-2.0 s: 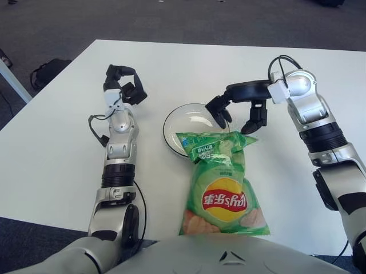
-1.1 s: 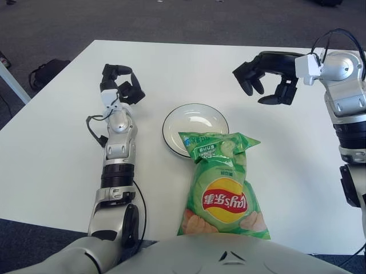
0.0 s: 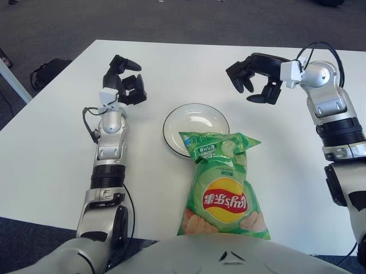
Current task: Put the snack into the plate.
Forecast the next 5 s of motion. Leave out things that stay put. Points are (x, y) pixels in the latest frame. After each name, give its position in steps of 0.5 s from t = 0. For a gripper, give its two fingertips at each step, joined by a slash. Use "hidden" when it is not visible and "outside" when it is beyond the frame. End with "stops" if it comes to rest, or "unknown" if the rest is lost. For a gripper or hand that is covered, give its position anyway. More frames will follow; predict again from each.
green Lay's chip bag: (222, 187) (222, 187) (222, 187) (215, 193) (222, 191) (227, 189) stops
left gripper: (140, 75)/(141, 69) (141, 77)/(142, 70) (140, 78)/(142, 71) (140, 77)/(141, 71) (138, 75)/(140, 70) (137, 75)/(138, 70) (135, 74)/(136, 70) (131, 72)/(131, 67) (127, 70)/(127, 65) stops
right gripper: (247, 99)/(241, 92) (235, 114)/(221, 102) (221, 135)/(197, 115) (227, 155)/(184, 145) (249, 151)/(197, 155) (261, 143)/(202, 150) (269, 139)/(209, 142) (279, 136)/(241, 135) (280, 131)/(259, 130) (284, 131)/(264, 130) (289, 132)/(267, 132)

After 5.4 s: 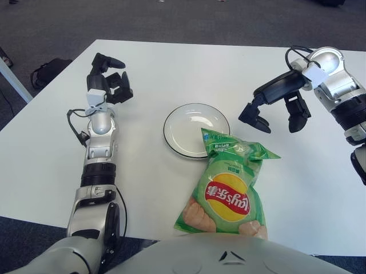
green Lay's chip bag: (227, 186) (227, 186) (227, 186) (227, 186) (227, 186) (227, 186) (227, 186) (228, 187) (246, 192) (250, 193) (251, 193)
left gripper: (125, 71)/(125, 67) (125, 72)/(125, 67) (125, 72)/(126, 67) (126, 72)/(126, 67) (126, 72)/(126, 67) (127, 74)/(127, 69) (128, 71)/(128, 67) (126, 66)/(126, 61) (124, 64)/(123, 60) (122, 64)/(120, 60) (121, 65)/(119, 60)
right gripper: (292, 132)/(270, 132) (256, 124)/(216, 104) (242, 122)/(193, 93) (242, 124)/(192, 94) (243, 125)/(190, 95) (249, 140)/(189, 115) (270, 144)/(204, 134) (284, 146)/(213, 144) (296, 140)/(233, 145) (297, 140)/(238, 147) (294, 138)/(238, 144)

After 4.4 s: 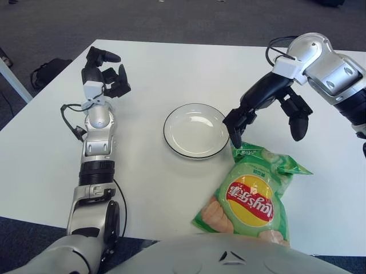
left gripper: (122, 64)/(120, 60) (121, 64)/(120, 60) (121, 67)/(119, 63) (121, 70)/(119, 65) (118, 70)/(117, 66) (114, 68)/(113, 64) (110, 67)/(111, 63) stops
right gripper: (297, 140)/(238, 147) (297, 140)/(238, 148) (284, 130)/(238, 128) (272, 119)/(237, 107) (267, 118)/(234, 107) (263, 116)/(230, 106) (259, 114)/(227, 105) (255, 113)/(224, 103) (248, 106)/(225, 95) (250, 89)/(243, 76) (248, 86)/(248, 76)

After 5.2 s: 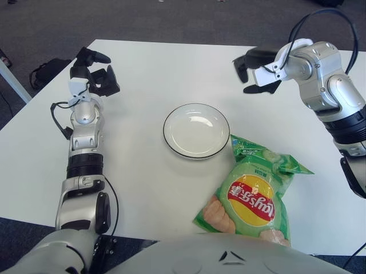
left gripper: (109, 66)/(110, 61) (109, 66)/(110, 62) (111, 69)/(112, 65) (117, 70)/(118, 66) (127, 71)/(127, 66) (145, 75)/(146, 68) (174, 90)/(178, 78) (193, 113)/(204, 93) (195, 138)/(223, 112) (193, 156)/(237, 127) (194, 162)/(245, 134)
right gripper: (244, 91)/(245, 82) (237, 116)/(227, 114) (236, 106)/(227, 102) (236, 90)/(229, 83) (236, 76)/(233, 70) (238, 71)/(235, 66) (240, 67)/(237, 64) (240, 65)/(238, 63) (241, 65)/(238, 62) (242, 62)/(239, 61) (242, 61)/(240, 59)

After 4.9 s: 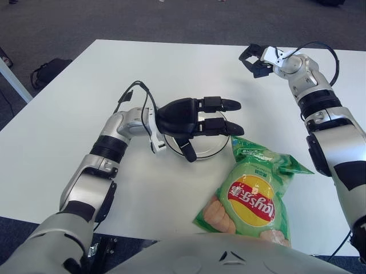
green Lay's chip bag: (252, 192) (252, 192) (252, 192) (252, 192) (252, 192) (252, 192) (252, 192) (252, 192) (251, 192) (247, 187) (244, 177)
left gripper: (193, 161)/(244, 132) (196, 168)/(253, 142) (201, 171)/(261, 148) (203, 163)/(264, 143) (208, 157)/(268, 135) (215, 165)/(282, 149) (209, 174)/(277, 167) (212, 173)/(276, 170) (216, 173)/(262, 174) (217, 163)/(247, 166) (215, 143)/(238, 147)
right gripper: (242, 61)/(240, 59) (242, 61)/(240, 59) (242, 62)/(240, 60) (244, 59)/(242, 57) (249, 54)/(247, 53) (260, 49)/(257, 48) (262, 50)/(260, 49) (263, 48)/(261, 47) (263, 45)/(260, 45) (262, 42)/(259, 42) (261, 43)/(259, 42)

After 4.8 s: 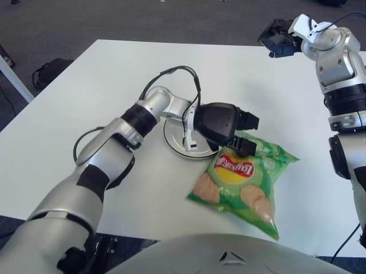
green Lay's chip bag: (243, 179) (245, 174) (246, 171) stops
left gripper: (215, 150)/(241, 156) (214, 133)/(235, 133) (218, 119)/(234, 114) (223, 112)/(237, 104) (229, 115)/(240, 103) (225, 123)/(246, 106) (218, 132)/(253, 110) (209, 144)/(256, 123) (198, 152)/(251, 140) (190, 158)/(247, 152) (186, 158)/(244, 156)
right gripper: (262, 41)/(259, 40) (261, 45)/(258, 44) (259, 49)/(256, 47) (255, 54)/(252, 52) (257, 56)/(254, 54) (262, 53)/(259, 51) (267, 50)/(264, 48) (276, 37)/(273, 34) (280, 21)/(280, 14) (281, 12)/(284, 4) (281, 13)/(284, 5)

